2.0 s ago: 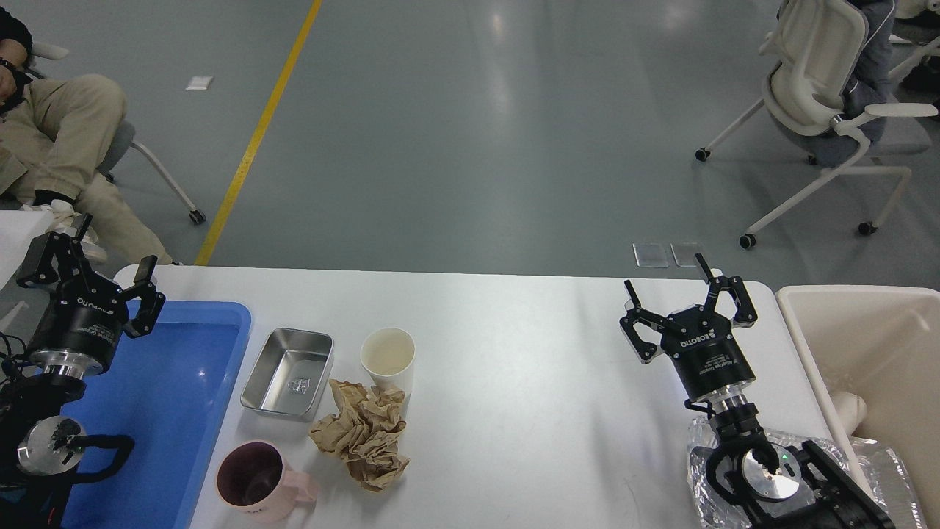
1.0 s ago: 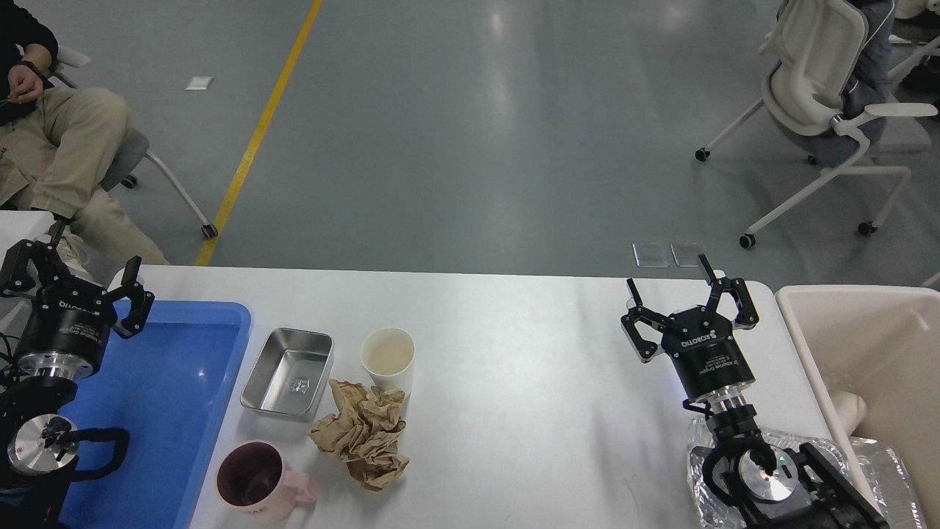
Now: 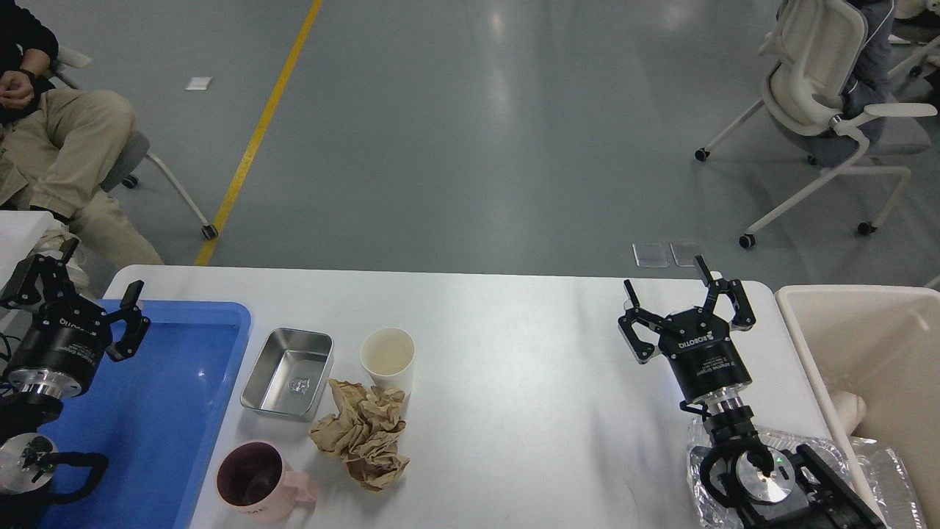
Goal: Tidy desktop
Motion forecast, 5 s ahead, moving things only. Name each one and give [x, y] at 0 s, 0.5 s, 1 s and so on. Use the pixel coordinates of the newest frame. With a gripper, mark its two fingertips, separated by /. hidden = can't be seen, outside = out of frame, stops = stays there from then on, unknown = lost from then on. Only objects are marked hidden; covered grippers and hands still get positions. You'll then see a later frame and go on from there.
robot's left gripper: [78, 240]/[136, 279] [55, 222]/[91, 274] [2, 253]/[5, 309] outside outside [31, 252]/outside [128, 326]/[72, 313] [243, 406]/[212, 364] [249, 455]/[227, 406] [266, 454]/[252, 421] [253, 455]/[253, 455]
robot's right gripper: [690, 250]/[626, 273] [677, 253]/[614, 275] [675, 254]/[612, 276] [677, 259]/[614, 281] [677, 263]/[614, 285] [674, 265]/[612, 286] [667, 265]/[605, 286] [659, 264]/[596, 285] stops

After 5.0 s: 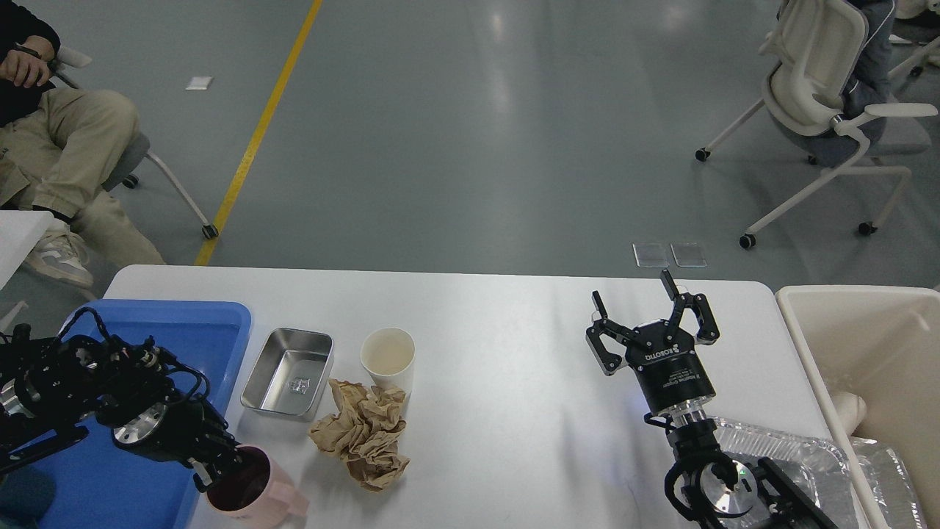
pink mug: [253, 486] [251, 481] [240, 460] [159, 381] [21, 425] [52, 457] [97, 482] [118, 482] stops
robot's left gripper: [252, 455]/[252, 455] [256, 449]/[256, 449] [233, 428]/[233, 427] [162, 324]/[162, 323] outside [38, 420]/[38, 419] [91, 451]/[91, 449] [103, 484]/[81, 440] [101, 447]/[63, 410] [115, 335]/[65, 346] [137, 326]/[110, 373]
robot's right gripper: [658, 264]/[595, 285] [657, 265]/[595, 285] [651, 263]/[589, 283] [636, 260]/[574, 279] [640, 256]/[578, 276] [640, 258]/[578, 278] [640, 263]/[578, 283] [640, 262]/[578, 282] [638, 264]/[577, 284] stops

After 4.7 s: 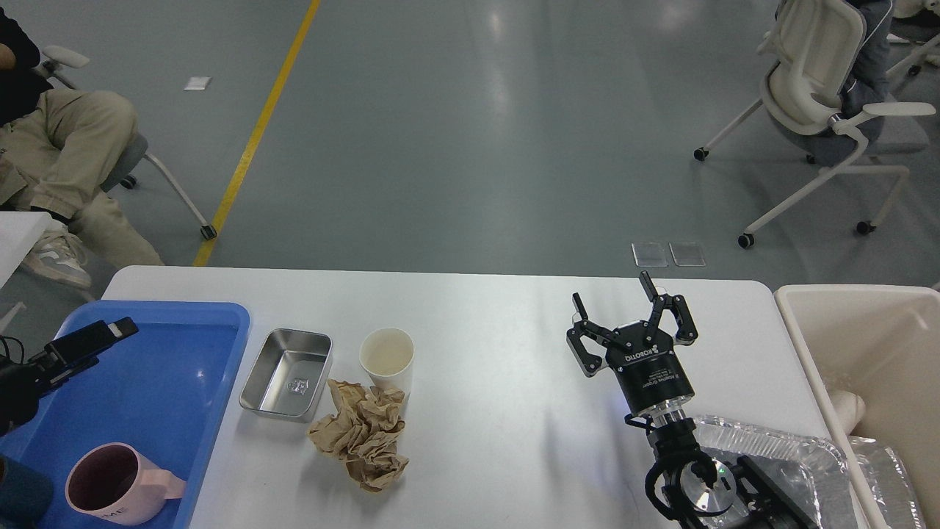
robot's left gripper: [131, 322]/[91, 350] [92, 346]/[63, 402] outside outside [75, 317]/[12, 316] [207, 348]/[173, 306] [235, 409]/[233, 352] [270, 435]/[285, 379] [280, 450]/[293, 411] [285, 433]/[290, 417] [274, 414]/[274, 414]

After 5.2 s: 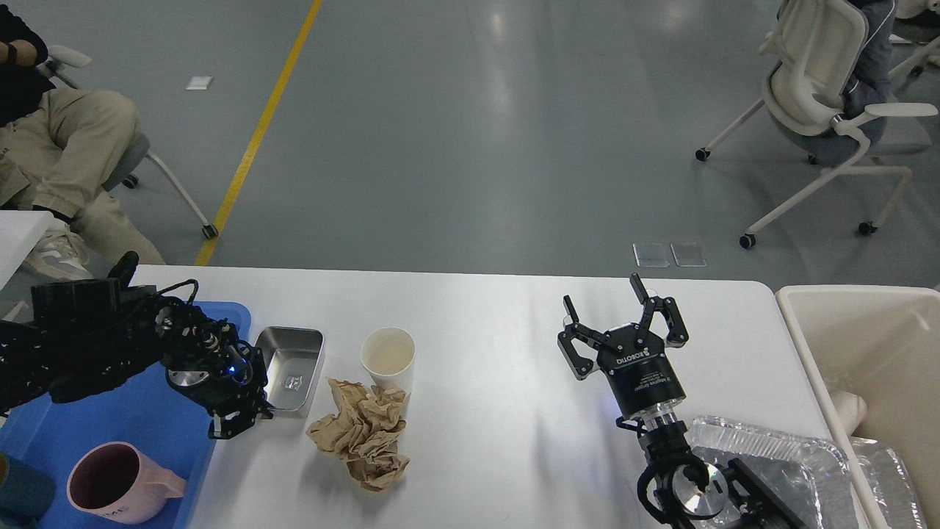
small stainless steel tray: [284, 372] [295, 346] [271, 291] [179, 272] [75, 291] [60, 318] [90, 351] [106, 381] stops
robot's left gripper: [272, 412]/[272, 412] [286, 379]/[286, 379] [270, 298]/[270, 298] [179, 316]/[179, 315] [68, 339]/[68, 339] [35, 361]/[35, 360] [95, 395]/[95, 394] [108, 426]/[108, 418] [116, 425]/[110, 377] [104, 355]/[74, 302] [159, 270]/[107, 255]
robot's right gripper: [627, 268]/[566, 289] [625, 268]/[564, 289] [621, 259]/[560, 280] [624, 260]/[562, 281] [621, 260]/[560, 281] [615, 262]/[554, 285] [618, 265]/[557, 288] [616, 267]/[556, 289] [614, 265]/[553, 288] [608, 265]/[547, 287] [600, 275]/[541, 298]

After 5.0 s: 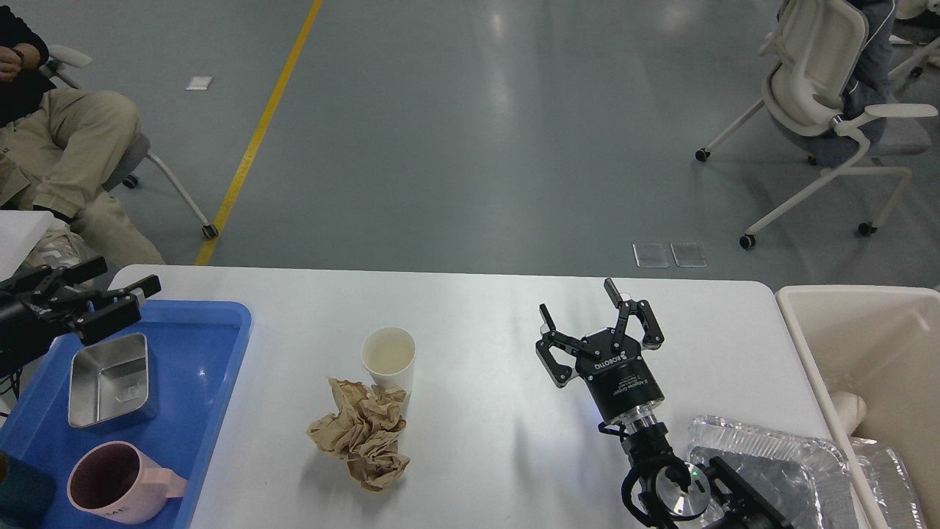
robot's left gripper: [161, 262]/[110, 250] [186, 215]/[157, 242] [138, 232]/[141, 275] [157, 265]/[173, 314] [182, 281]/[200, 331] [179, 285]/[194, 336] [200, 291]/[215, 341] [211, 297]/[227, 346] [209, 299]/[224, 348] stops
robot's right gripper: [600, 275]/[541, 299] [602, 277]/[543, 301] [603, 277]/[544, 301] [603, 275]/[544, 299] [617, 272]/[558, 297] [640, 254]/[577, 289] [825, 252]/[777, 309] outside/[911, 273] outside/[904, 244] outside [931, 202]/[926, 265]

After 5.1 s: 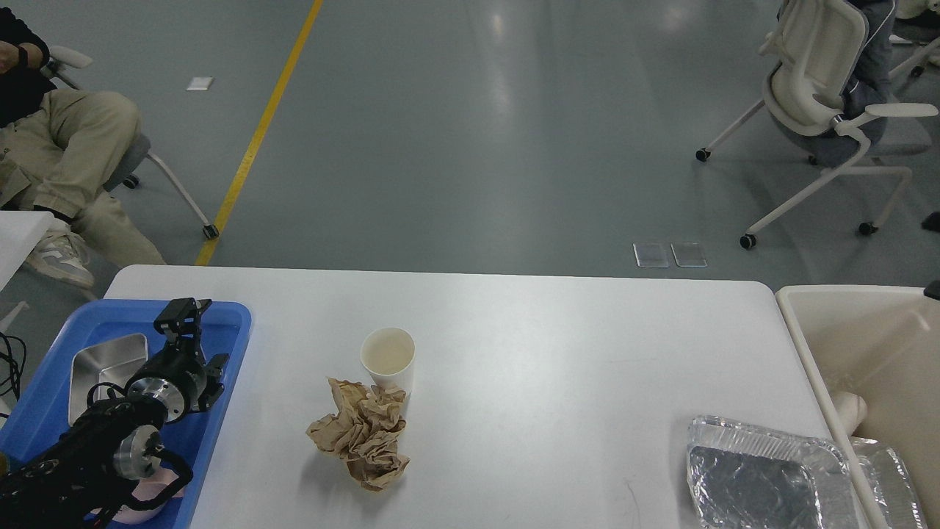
aluminium foil tray: [771, 480] [771, 480] [771, 480] [771, 480] [771, 480] [767, 478] [751, 471] [741, 440] [735, 396] [728, 340] [626, 254]
robot's left gripper: [205, 305]/[221, 354] [199, 308]/[215, 357] [195, 310]/[212, 359] [192, 318]/[209, 367] [192, 319]/[208, 367] [187, 325]/[204, 373] [179, 325]/[197, 373] [174, 325]/[192, 373] [166, 326]/[184, 374] [164, 322]/[183, 370] [145, 323]/[161, 372]
robot's right gripper: [891, 251]/[911, 303] [787, 426]/[838, 451] [772, 451]/[823, 476] [791, 457]/[845, 485] [809, 475]/[864, 507] [774, 492]/[822, 522] [782, 515]/[794, 522] [780, 518]/[785, 520] [765, 506]/[765, 506] [759, 372]/[759, 372] [666, 287]/[666, 287]

